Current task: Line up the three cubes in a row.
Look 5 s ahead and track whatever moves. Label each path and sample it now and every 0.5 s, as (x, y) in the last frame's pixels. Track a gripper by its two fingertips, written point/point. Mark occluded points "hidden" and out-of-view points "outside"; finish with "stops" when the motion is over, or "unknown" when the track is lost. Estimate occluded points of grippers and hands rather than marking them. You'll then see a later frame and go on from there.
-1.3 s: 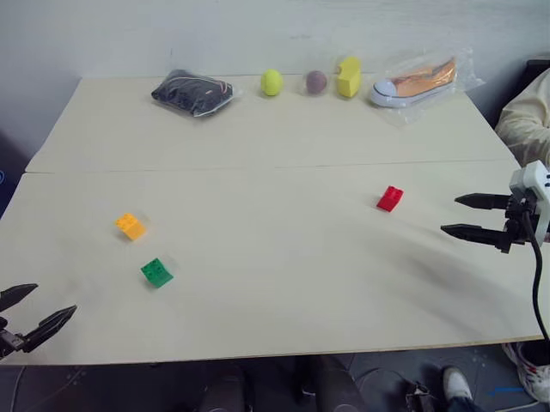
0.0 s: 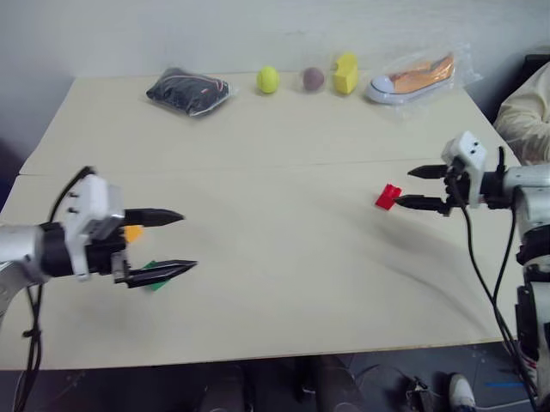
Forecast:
red toy block: (388, 197) (376, 224) (360, 258) (347, 283) (348, 278) stops
green toy block: (160, 271) hidden hidden hidden (160, 271) (160, 271) (160, 270) (160, 266) (162, 267) (258, 276) (274, 272)
left gripper: (185, 217)/(198, 263) (219, 227)/(223, 279) (236, 240)/(233, 296) (250, 252)/(241, 309) (224, 245)/(223, 296) (135, 263)/(157, 299) (107, 270)/(136, 298) (142, 260)/(160, 281) (174, 257)/(181, 272) (272, 270)/(270, 290) (286, 267)/(285, 286)
right gripper: (407, 173)/(393, 200) (382, 206)/(374, 231) (360, 244)/(358, 268) (343, 271)/(345, 294) (344, 254)/(349, 287) (339, 225)/(349, 270) (334, 211)/(344, 258) (332, 212)/(339, 261) (333, 213)/(337, 263) (357, 238)/(361, 287) (358, 243)/(357, 291)

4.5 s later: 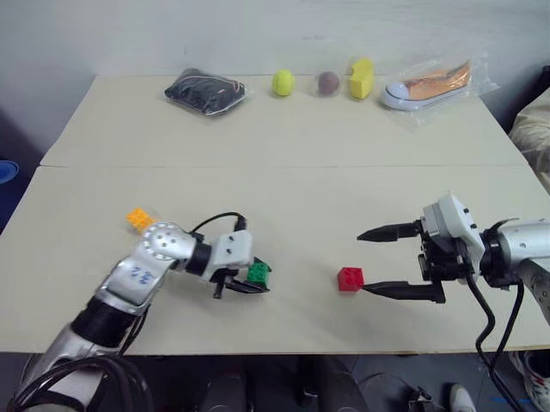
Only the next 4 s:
green toy block: (258, 276) (274, 272) (270, 274) stops
yellow toy block: (137, 222) (137, 222) (137, 222) (137, 222) (135, 222) (138, 224) (177, 244) (205, 271) (205, 271)
left gripper: (272, 270)/(270, 290) (286, 267)/(285, 286) (239, 241)/(246, 277) (156, 233)/(179, 257) (119, 217)/(149, 233) (142, 212)/(162, 226) (193, 239)/(197, 254) (222, 269)/(218, 288) (222, 260)/(215, 290)
right gripper: (357, 238)/(361, 287) (358, 243)/(357, 291) (350, 234)/(352, 283) (340, 221)/(344, 269) (334, 215)/(339, 262) (334, 215)/(337, 262) (340, 228)/(345, 276) (357, 241)/(358, 289) (360, 243)/(361, 291)

